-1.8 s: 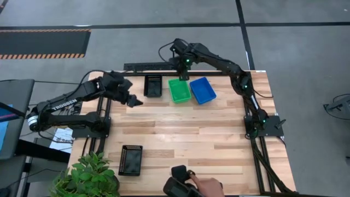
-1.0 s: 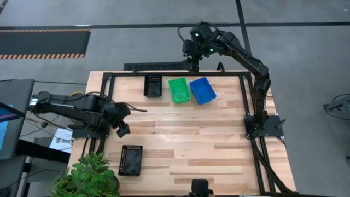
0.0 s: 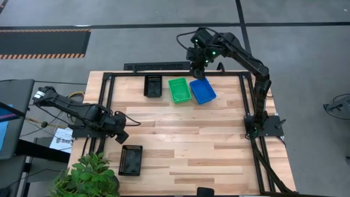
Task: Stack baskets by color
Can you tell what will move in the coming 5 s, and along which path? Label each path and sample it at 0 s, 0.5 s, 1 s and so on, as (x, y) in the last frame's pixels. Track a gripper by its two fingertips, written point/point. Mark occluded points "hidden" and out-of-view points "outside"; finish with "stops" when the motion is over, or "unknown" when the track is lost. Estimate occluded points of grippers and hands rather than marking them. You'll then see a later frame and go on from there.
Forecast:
black plastic basket: (131, 160) (131, 160) (131, 160) (133, 157) (136, 154) (139, 151) (152, 129) (158, 119) stops
robot's left gripper: (119, 134)/(125, 139) (119, 134)/(124, 140) (124, 138)/(129, 144) (128, 142)/(131, 150) (131, 144)/(132, 150) (134, 142)/(134, 142) (145, 119)/(145, 119) (147, 115)/(147, 115) (148, 112)/(154, 115) (146, 106)/(152, 110) (133, 95)/(138, 97)
robot's right gripper: (189, 72)/(190, 67) (189, 72)/(190, 67) (189, 72)/(190, 67) (189, 72)/(190, 67) (189, 72)/(190, 67) (190, 75)/(191, 71) (187, 83)/(188, 78) (189, 93)/(191, 88) (188, 106)/(193, 99) (183, 111)/(187, 102) (166, 105)/(170, 98)

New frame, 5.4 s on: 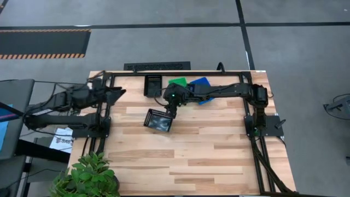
black plastic basket: (159, 120) (159, 120) (159, 120) (156, 117) (154, 113) (152, 109) (153, 95) (153, 81) (154, 74) (155, 78) (153, 78)
robot's left gripper: (123, 88)/(127, 91) (116, 85)/(119, 86) stops
robot's right gripper: (164, 107)/(167, 100) (162, 110)/(165, 102) (162, 113)/(164, 105) (164, 119)/(166, 112) (166, 117)/(166, 117) (161, 107)/(161, 107) (157, 77)/(157, 77) (162, 74)/(163, 74) (161, 83)/(161, 83) (162, 83)/(163, 83) (160, 81)/(161, 81)

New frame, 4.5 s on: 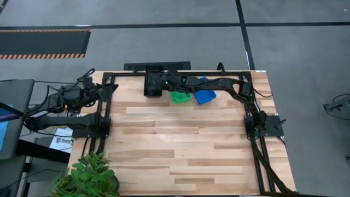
black plastic basket: (155, 78) (153, 78) (152, 80) (152, 83) (153, 84) stops
robot's left gripper: (115, 84)/(118, 85) (114, 83)/(118, 85) (114, 83)/(118, 85) (114, 83)/(118, 85) (114, 84)/(118, 85) (115, 84)/(119, 85) (112, 81)/(116, 81) (112, 80)/(117, 84) (117, 87)/(121, 90) (129, 97)/(133, 101) (131, 97)/(134, 102)
robot's right gripper: (162, 83)/(163, 83) (160, 81)/(161, 81) (159, 82)/(160, 82) (160, 85)/(160, 85) (160, 85)/(162, 85) (159, 83)/(163, 83) (162, 58)/(166, 55) (203, 71)/(206, 65) (223, 88)/(224, 83) (223, 104)/(223, 98) (221, 107)/(221, 102)

